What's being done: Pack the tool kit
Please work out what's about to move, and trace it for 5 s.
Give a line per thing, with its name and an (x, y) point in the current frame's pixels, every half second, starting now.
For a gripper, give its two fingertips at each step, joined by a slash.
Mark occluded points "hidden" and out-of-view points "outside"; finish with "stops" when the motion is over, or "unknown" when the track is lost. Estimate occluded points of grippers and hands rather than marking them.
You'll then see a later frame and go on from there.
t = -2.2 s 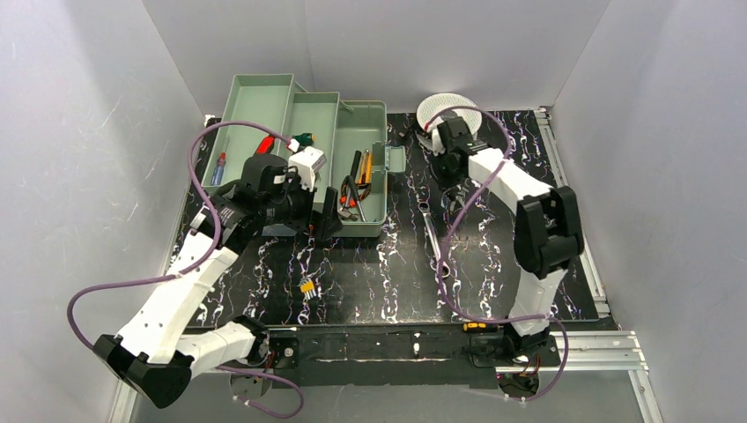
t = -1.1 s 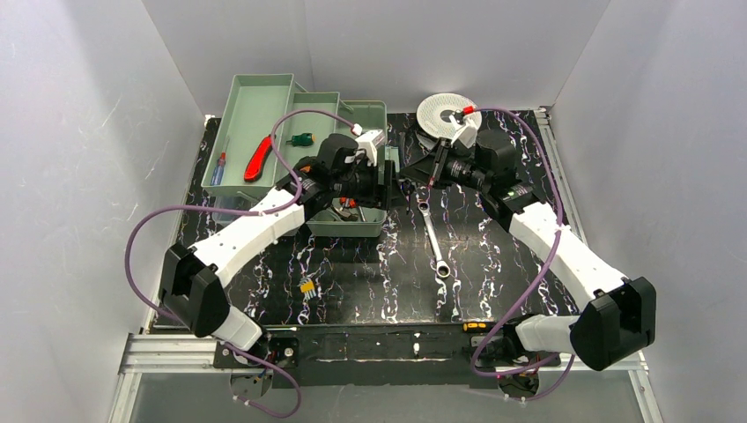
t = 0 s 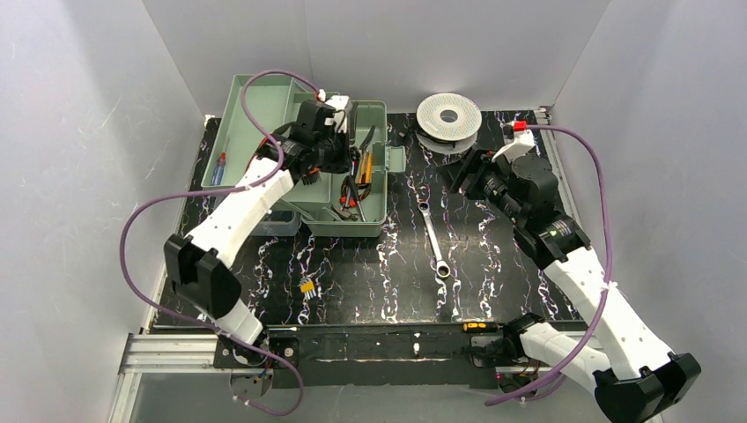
black pliers: (361, 152) (353, 182) (346, 200) stops
robot's left gripper: (354, 166)/(354, 166) (346, 177)/(368, 181) (325, 160)/(357, 165) (265, 187)/(305, 191) (239, 195)/(281, 197) (251, 195)/(291, 198) (273, 231)/(310, 229) (290, 287)/(326, 278) (294, 295)/(325, 283) (294, 297)/(319, 287) (300, 288)/(315, 283)
robot's right gripper: (439, 165)/(463, 168) (454, 180)/(481, 185) (439, 202)/(465, 205) (424, 213)/(446, 215) (422, 219)/(445, 221) (408, 210)/(431, 211) (389, 245)/(415, 238) (403, 247)/(431, 242) stops

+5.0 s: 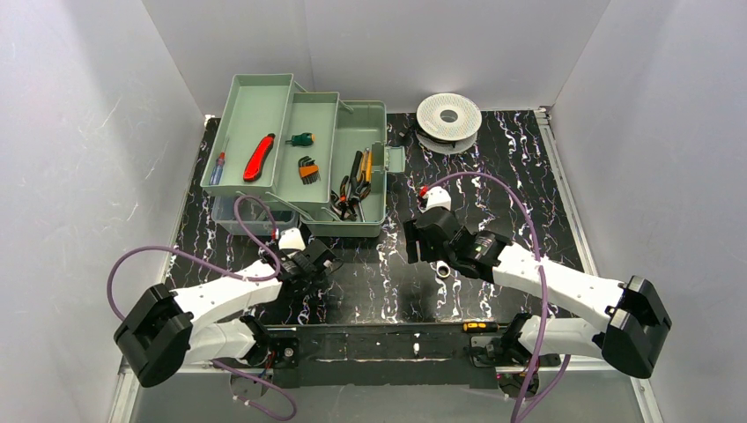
black pliers: (343, 202) (343, 202) (343, 202) (343, 202) (343, 202) (343, 202) (343, 202) (354, 204) (377, 209) stops
small yellow hex key set: hidden hidden hidden hidden hidden (253, 126) (253, 126) (261, 131) (278, 142) stops
green toolbox with clear lid: (300, 159) (300, 159) (300, 159) (300, 159) (300, 159) (300, 159) (300, 159) (310, 162) (330, 171) stops
robot's left gripper: (298, 290)/(318, 284) (305, 286)/(313, 283) (311, 270)/(320, 268) (280, 173)/(291, 171) (243, 116)/(266, 108) (243, 100)/(277, 90) (188, 165)/(230, 154) (201, 194)/(241, 180) (188, 177)/(210, 149) (218, 187)/(226, 162) (249, 190)/(256, 178)
robot's right gripper: (407, 247)/(434, 241) (406, 246)/(433, 240) (405, 246)/(433, 241) (402, 236)/(430, 230) (405, 232)/(433, 225) (396, 200)/(425, 197) (370, 192)/(394, 190) (408, 196)/(410, 196) (417, 198)/(419, 199) stops

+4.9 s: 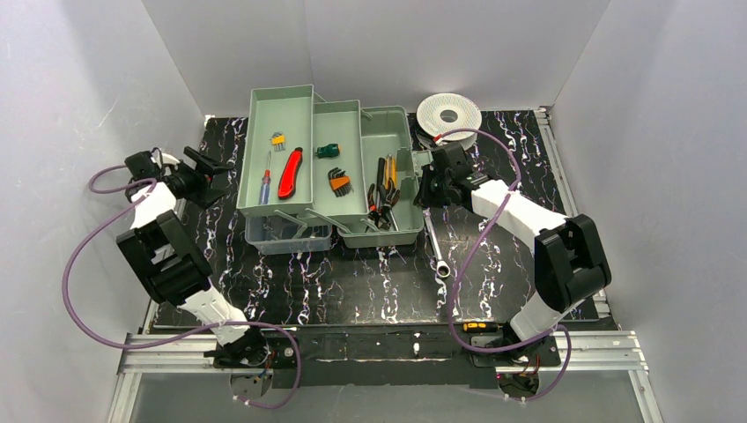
small yellow hex key set: (279, 141) (284, 139) (290, 136) (308, 133) (320, 131) hidden (363, 149) stops
green toolbox with clear lid: (330, 171) (330, 169) (330, 167) (333, 164) (340, 160) (350, 158) (359, 164) (364, 168) stops
robot's left gripper: (227, 189)/(235, 168) (254, 193)/(258, 188) (253, 190)/(253, 190) (248, 174)/(248, 174) (259, 136)/(259, 136) (298, 121)/(298, 121) (374, 125)/(383, 140) (412, 133)/(443, 153) (373, 136)/(403, 134) (336, 143)/(366, 136) (326, 155)/(355, 148)
robot's right gripper: (414, 202)/(416, 202) (414, 203)/(416, 203) (413, 203)/(415, 204) (412, 204)/(414, 204) (389, 209)/(408, 211) (415, 178)/(438, 183) (466, 172)/(491, 184) (491, 183)/(517, 199) (461, 190)/(484, 200) (455, 187)/(460, 193) (435, 191)/(435, 191)

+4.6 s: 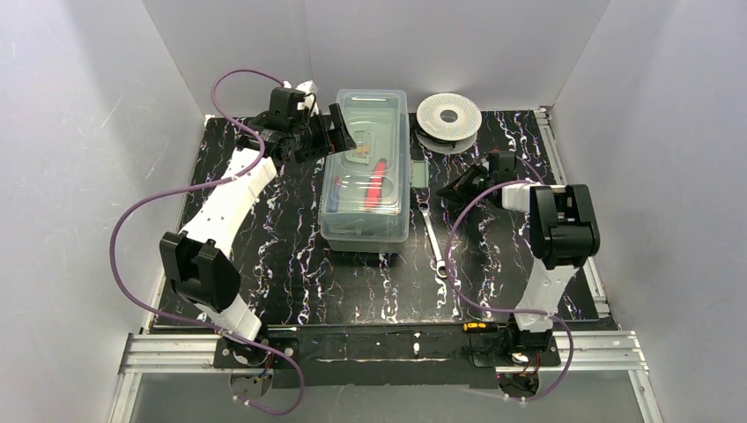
robot's left gripper: (326, 152)/(355, 145) (331, 156)/(359, 150) (331, 164)/(359, 156) (331, 165)/(358, 157) (331, 166)/(358, 158) (331, 166)/(358, 158) (331, 166)/(358, 158) (332, 166)/(358, 158) (332, 166)/(359, 157) (321, 169)/(350, 163) (272, 197)/(307, 199)
robot's right gripper: (439, 191)/(439, 191) (409, 178)/(409, 178) (410, 176)/(410, 176) (413, 176)/(413, 176) (407, 172)/(407, 172) (410, 175)/(410, 175) (414, 165)/(414, 165) (417, 174)/(417, 174) (407, 178)/(407, 178) (437, 176)/(437, 176) (472, 197)/(499, 198)

